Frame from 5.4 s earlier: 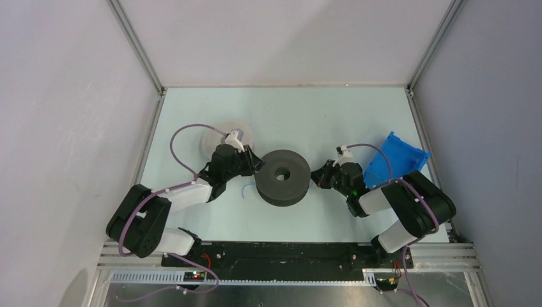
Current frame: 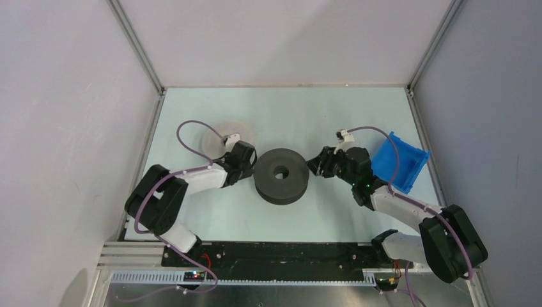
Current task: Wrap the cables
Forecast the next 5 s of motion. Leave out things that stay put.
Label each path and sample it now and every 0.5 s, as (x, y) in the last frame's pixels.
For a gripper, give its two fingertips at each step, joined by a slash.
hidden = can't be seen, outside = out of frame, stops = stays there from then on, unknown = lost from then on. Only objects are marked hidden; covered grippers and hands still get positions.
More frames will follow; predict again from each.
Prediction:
dark grey cable spool: (281, 176) (282, 176) (284, 176) (285, 176) (286, 176) (287, 176) (288, 176) (289, 176) stops
robot's left gripper: (248, 170)/(248, 170) (255, 166)/(255, 166) (262, 158)/(263, 157) (259, 155)/(259, 155) (253, 166)/(253, 166) (265, 154)/(265, 154) (279, 153)/(279, 153) (282, 153)/(282, 153) (279, 146)/(281, 145) (259, 141)/(263, 141) (266, 165)/(269, 165)
robot's right gripper: (306, 163)/(313, 162) (285, 168)/(291, 165) (281, 178)/(286, 174) (280, 178)/(284, 175) (280, 178)/(284, 174) (280, 178)/(284, 174) (279, 179)/(283, 175) (280, 179)/(284, 175) (289, 169)/(295, 165) (307, 169)/(315, 168) (310, 172)/(317, 171)

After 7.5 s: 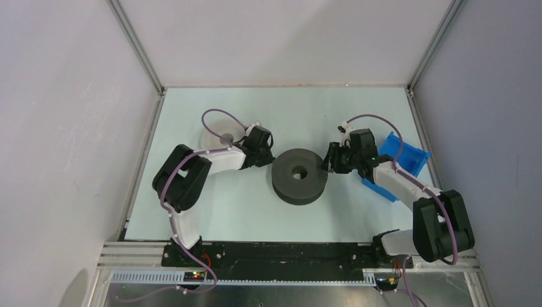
dark grey cable spool: (299, 176) (300, 182) (301, 186) (302, 188) (302, 191) (302, 192) (302, 192) (302, 192) (302, 192) stops
robot's left gripper: (273, 160)/(273, 160) (281, 161)/(281, 161) (286, 165)/(286, 165) (289, 168)/(290, 168) (291, 170)/(292, 169) (291, 170)/(292, 170) (291, 170)/(292, 170) (290, 169)/(291, 168) stops
robot's right gripper: (320, 168)/(327, 168) (313, 164)/(319, 163) (308, 163)/(314, 162) (300, 162)/(304, 160) (297, 162)/(301, 159) (304, 155)/(311, 154) (323, 176)/(333, 178) (314, 182)/(321, 183) (310, 177)/(318, 175) (324, 178)/(335, 178) (322, 189)/(332, 190)

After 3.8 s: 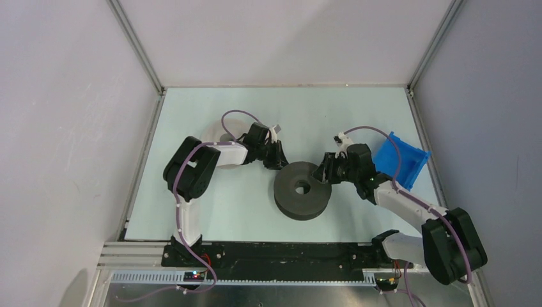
dark grey cable spool: (302, 192) (301, 193) (299, 193) (297, 194) (296, 195) (295, 196) (295, 196) (295, 196) (289, 189) (277, 175) (272, 169)
robot's left gripper: (289, 168)/(290, 168) (289, 168)/(290, 168) (288, 168)/(289, 168) (286, 167)/(287, 167) (286, 169)/(288, 169) (286, 171)/(288, 170) (280, 169)/(283, 168) (278, 160)/(281, 159) (272, 145)/(275, 145) (256, 142)/(259, 142) (244, 140)/(249, 140)
robot's right gripper: (312, 175)/(318, 174) (313, 179)/(322, 178) (324, 185)/(337, 186) (318, 185)/(324, 185) (309, 177)/(314, 176) (310, 177)/(315, 175) (316, 174)/(323, 172) (311, 195)/(318, 190) (302, 223)/(308, 216) (293, 208)/(299, 201) (287, 196)/(294, 190)

